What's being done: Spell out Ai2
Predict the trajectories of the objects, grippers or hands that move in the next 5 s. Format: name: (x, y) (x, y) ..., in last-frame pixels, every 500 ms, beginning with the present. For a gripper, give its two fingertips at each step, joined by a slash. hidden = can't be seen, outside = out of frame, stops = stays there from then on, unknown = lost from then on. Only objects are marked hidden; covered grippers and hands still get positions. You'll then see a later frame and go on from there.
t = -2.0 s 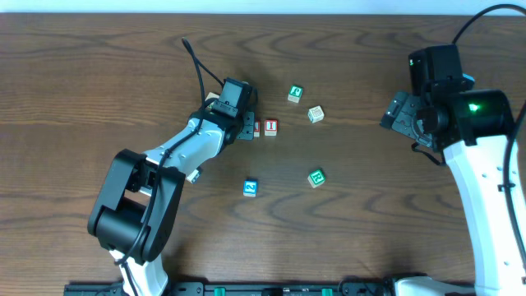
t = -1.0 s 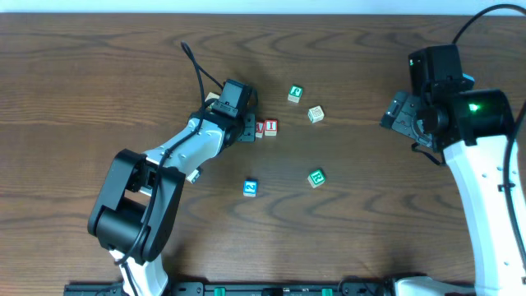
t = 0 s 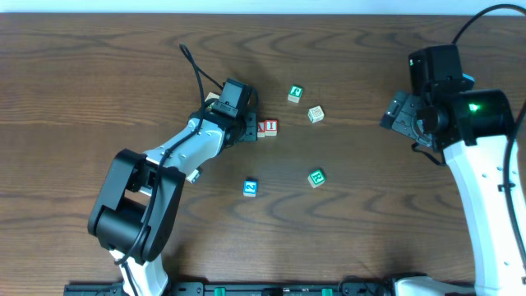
left gripper: (247, 127)/(251, 128) (249, 131)/(254, 132) (251, 134)/(256, 135) (253, 136)/(257, 137) (252, 136)/(256, 137) (252, 136)/(257, 137) (253, 136)/(257, 136) (249, 137)/(253, 138) (227, 147)/(231, 148) (197, 161)/(202, 163) (177, 171)/(181, 173)
right gripper: (385, 117)/(432, 137) (385, 117)/(432, 137) (385, 117)/(432, 137) (385, 117)/(432, 137) (385, 117)/(432, 137) (385, 117)/(432, 137) (385, 117)/(432, 137) (385, 121)/(432, 141) (385, 139)/(432, 160) (374, 157)/(420, 178) (316, 174)/(358, 180)

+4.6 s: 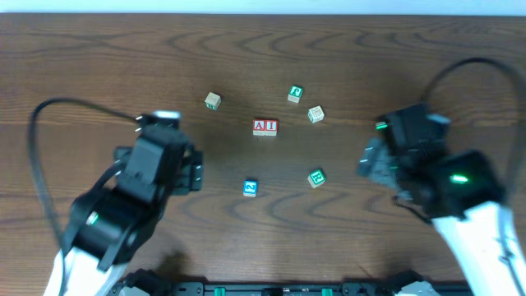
left gripper: (186, 168)/(191, 169) (174, 172)/(179, 173) (163, 176)/(168, 178) stops
right gripper: (363, 160)/(408, 179) (304, 178)/(346, 180) (244, 197)/(284, 180) (253, 207)/(272, 171) (256, 202)/(265, 167) (256, 198)/(261, 174) (252, 195)/(255, 180) (252, 188)/(258, 175) (269, 162)/(280, 155) (280, 146)/(293, 143) (286, 136)/(300, 136)

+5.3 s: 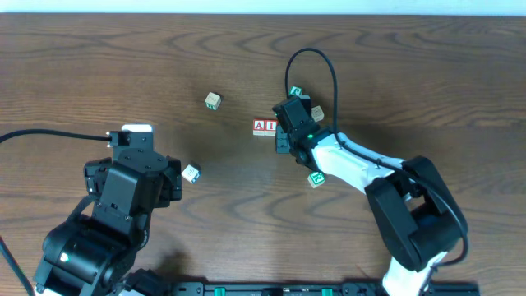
blue number 2 block: hidden hidden hidden hidden (294, 127) (294, 127) (292, 127) (289, 127) (285, 127) stops
right gripper: (284, 136)/(298, 136) (285, 131)/(299, 131) (286, 128)/(302, 128) (288, 128)/(311, 128) (297, 129)/(316, 129) (300, 129)/(310, 129) (299, 128)/(304, 128) (296, 127)/(301, 127) (292, 127)/(298, 127) stops

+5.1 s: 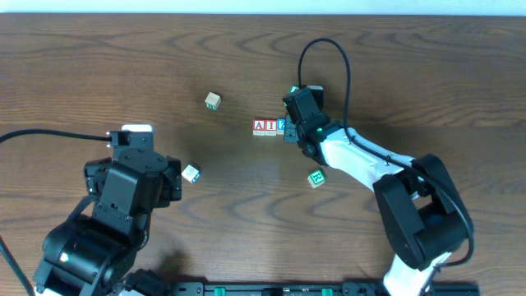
left gripper: (163, 176)/(168, 178) (163, 176)/(168, 178) (163, 176)/(168, 178) (163, 176)/(168, 178) (163, 176)/(168, 178) (157, 176)/(169, 177) (131, 175)/(173, 176) (113, 169)/(173, 168) (108, 157)/(167, 146) (127, 155)/(180, 156) (127, 162)/(176, 164)
right gripper: (290, 128)/(296, 128) (295, 122)/(307, 121) (318, 120)/(356, 113) (336, 135)/(384, 128) (352, 155)/(400, 148) (366, 170)/(414, 164) (367, 169)/(418, 162) stops

